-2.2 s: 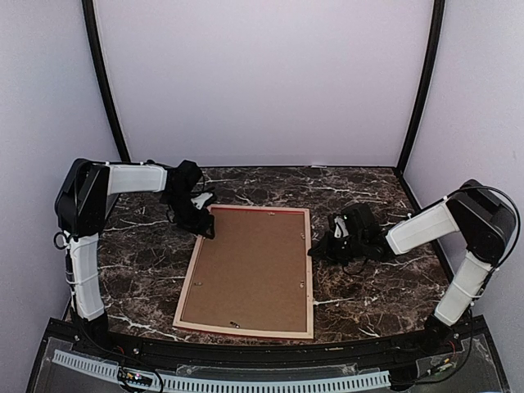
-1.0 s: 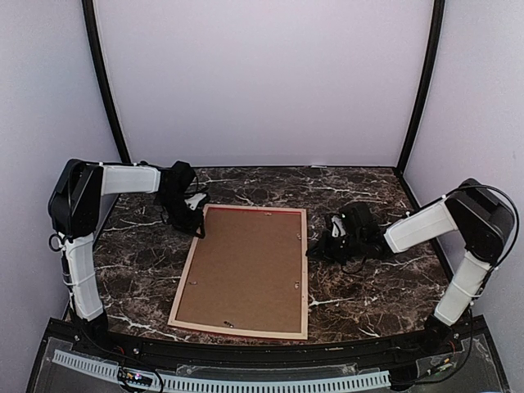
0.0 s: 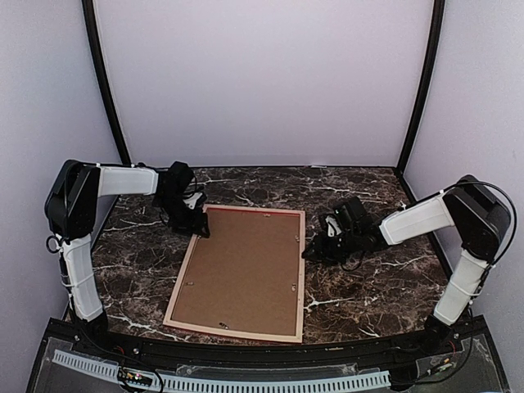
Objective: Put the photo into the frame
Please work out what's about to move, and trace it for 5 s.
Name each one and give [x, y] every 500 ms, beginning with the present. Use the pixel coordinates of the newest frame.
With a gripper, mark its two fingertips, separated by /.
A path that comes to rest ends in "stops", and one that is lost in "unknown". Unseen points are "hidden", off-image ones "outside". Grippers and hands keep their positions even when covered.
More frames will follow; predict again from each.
wooden picture frame: [244, 260] [250, 264] [267, 259] [268, 257] stops
robot's left gripper: [194, 236]/[209, 236] [198, 242]/[213, 238] [206, 245]/[221, 241] [203, 235]/[223, 236] [201, 231]/[217, 235] [203, 234]/[219, 237] [205, 236]/[217, 239] stops
robot's right gripper: [303, 256]/[310, 259] [303, 258]/[312, 261] [317, 247]/[322, 248] [321, 241]/[325, 242] stops

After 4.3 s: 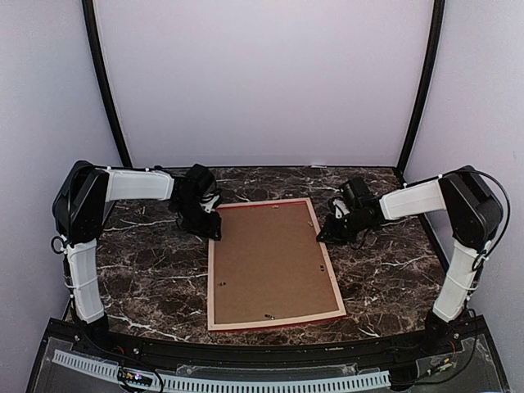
robot's left gripper: [208, 236]/[220, 239] [209, 236]/[217, 238] [205, 234]/[222, 237] [195, 241]/[220, 244] [199, 276]/[225, 285] [203, 277]/[226, 287] [208, 275]/[221, 280] [208, 276]/[219, 280] [209, 278]/[221, 283] stops

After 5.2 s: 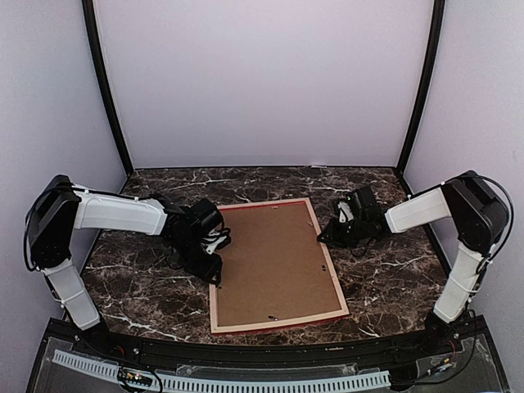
robot's left gripper: [207, 279]/[218, 284] [200, 262]/[218, 267] [209, 259]/[221, 261] [212, 257]/[219, 258] stops
robot's right gripper: [320, 241]/[324, 242] [320, 241]/[323, 242] [321, 247]/[325, 248] [323, 252]/[337, 254] [323, 238]/[336, 239] [323, 237]/[330, 237] [323, 233]/[328, 233] [321, 222]/[334, 226] [327, 247]/[344, 250] [325, 276]/[343, 277] [325, 277]/[340, 277]

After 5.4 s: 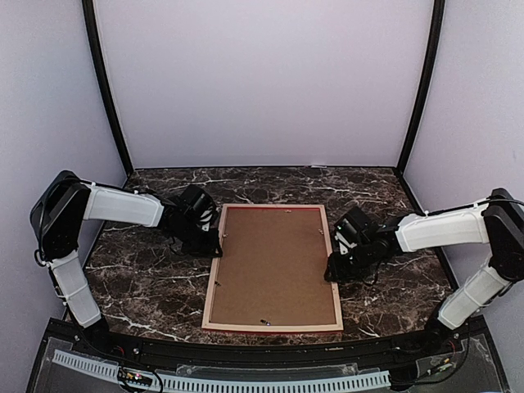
wooden picture frame: [273, 256] [273, 255] [270, 255] [268, 254] [270, 247] [269, 261] [272, 258] [274, 255] [264, 250] [272, 261] [276, 264]
robot's left gripper: [214, 255]/[222, 255] [214, 255]/[222, 255] [214, 255]/[221, 255] [208, 257]/[225, 256] [203, 221]/[229, 225] [204, 212]/[227, 218] [216, 220]/[228, 225] [220, 221]/[225, 223] [194, 237]/[201, 236] [193, 276]/[207, 273] [183, 254]/[211, 254]
robot's right gripper: [327, 276]/[339, 276] [329, 275]/[335, 274] [323, 272]/[336, 271] [324, 258]/[328, 258] [322, 242]/[325, 241] [312, 243]/[318, 239] [312, 235]/[323, 229] [324, 232]/[339, 228] [341, 248]/[362, 248] [341, 259]/[362, 261] [348, 260]/[356, 260]

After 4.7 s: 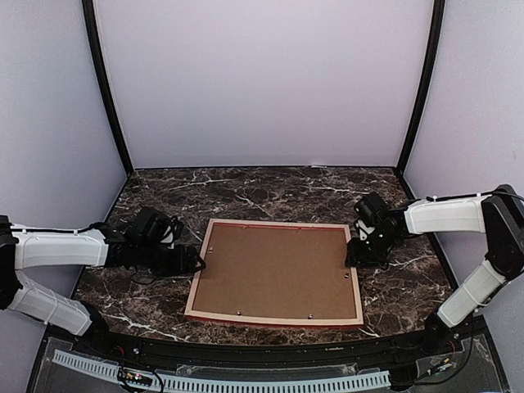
robot's left gripper: [183, 270]/[205, 266] [190, 247]/[218, 250] [194, 246]/[214, 249] [200, 250]/[213, 251] [199, 254]/[215, 253] [196, 249]/[212, 248] [196, 249]/[213, 248] [196, 248]/[215, 248] [198, 247]/[213, 248] [201, 250]/[211, 250] [200, 253]/[209, 253]
robot's right gripper: [348, 263]/[363, 264] [350, 257]/[355, 257] [350, 255]/[354, 255] stops

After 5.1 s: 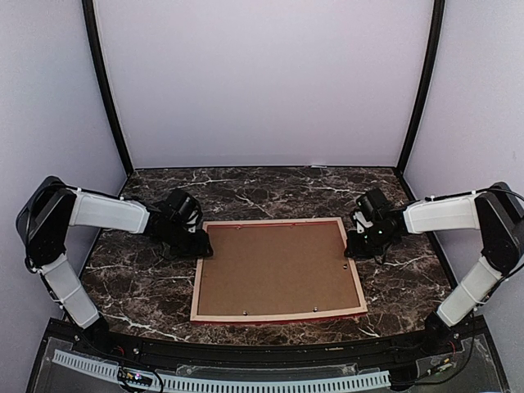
robot's left gripper: [198, 254]/[212, 253] [192, 249]/[210, 246] [196, 250]/[209, 249] [198, 252]/[208, 251] [197, 256]/[206, 255] [193, 261]/[204, 262] [187, 262]/[201, 264] [180, 261]/[200, 264] [179, 261]/[199, 264] [175, 264]/[192, 267] [176, 264]/[193, 267]

